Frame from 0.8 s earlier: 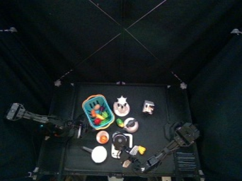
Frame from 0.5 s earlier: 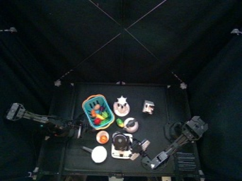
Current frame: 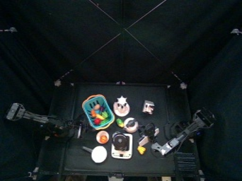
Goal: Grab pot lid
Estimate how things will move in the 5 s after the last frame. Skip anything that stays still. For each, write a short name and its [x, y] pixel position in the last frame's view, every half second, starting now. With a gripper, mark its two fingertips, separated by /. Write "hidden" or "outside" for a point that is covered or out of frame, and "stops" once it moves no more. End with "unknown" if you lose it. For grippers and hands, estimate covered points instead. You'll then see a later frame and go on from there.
robot's right gripper: [135, 131]/[140, 127] [142, 120]/[146, 117] [141, 124]/[145, 121] [135, 129]/[138, 125] [128, 138]/[129, 133] [122, 145]/[123, 139] [120, 147]/[122, 139] [120, 145]/[121, 137] [119, 145]/[121, 137] [119, 144]/[121, 138] [119, 143]/[121, 137]

